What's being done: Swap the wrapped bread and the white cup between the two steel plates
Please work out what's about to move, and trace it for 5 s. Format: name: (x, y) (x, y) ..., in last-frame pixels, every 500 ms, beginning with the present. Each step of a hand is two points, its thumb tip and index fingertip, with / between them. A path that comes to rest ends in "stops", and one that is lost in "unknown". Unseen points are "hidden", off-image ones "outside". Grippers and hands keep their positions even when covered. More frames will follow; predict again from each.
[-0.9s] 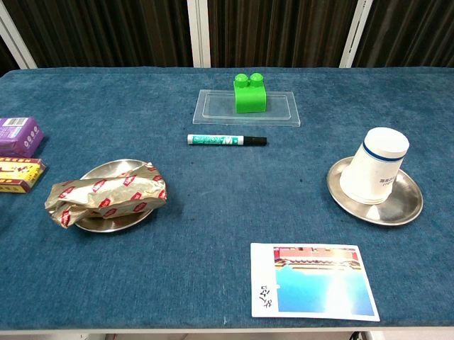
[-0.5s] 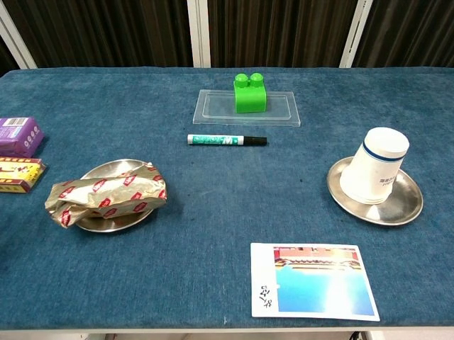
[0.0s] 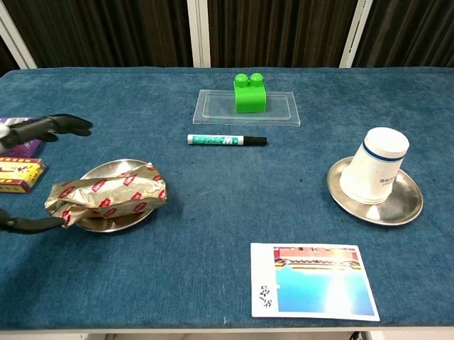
gold foil wrapped bread: (106, 195) (106, 195) (136, 163) (213, 137) (236, 165) stops
white paper cup: (373, 166) (373, 166) (373, 166) (373, 166) (373, 166) (373, 166) (378, 166) (386, 154) (335, 162) (262, 198) (233, 223)
left robot hand: (63, 222)/(92, 126) (106, 224)/(123, 174) (141, 167)/(141, 137) (214, 142)/(218, 103) (232, 172)/(254, 79) (59, 159)/(77, 40) (28, 167)/(48, 53) (11, 166)/(31, 50) outside outside outside
right robot hand: outside outside outside outside outside (453, 159)/(396, 96) (402, 175)/(370, 136) (384, 170)/(366, 141) (337, 185)/(311, 148) (268, 223)/(227, 173) (261, 228)/(190, 143)

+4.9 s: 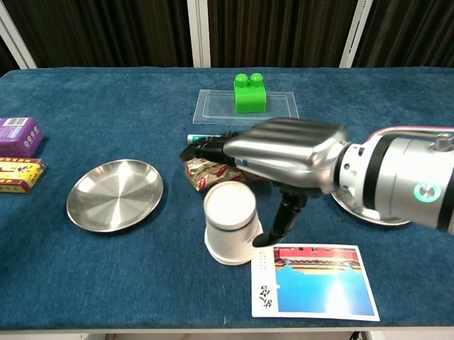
gold foil wrapped bread: (236, 165) (236, 165) (236, 165) (238, 155) (324, 128) (371, 134) (364, 167) stops
white paper cup: (233, 223) (236, 221) (236, 221) (236, 221) (236, 221) (236, 221) (236, 221) (236, 221) (236, 221) (237, 218) (236, 207)
left robot hand: outside outside outside outside outside outside outside (90, 188)/(133, 60) (213, 226)/(258, 110) (242, 235)/(274, 166) (239, 221)/(260, 174)
right robot hand: (254, 243)/(181, 157) (287, 166)/(228, 84) (268, 178)/(226, 138) (251, 172)/(236, 138) (331, 149)/(320, 106) (379, 154)/(357, 99) (408, 160)/(369, 97) outside outside outside outside

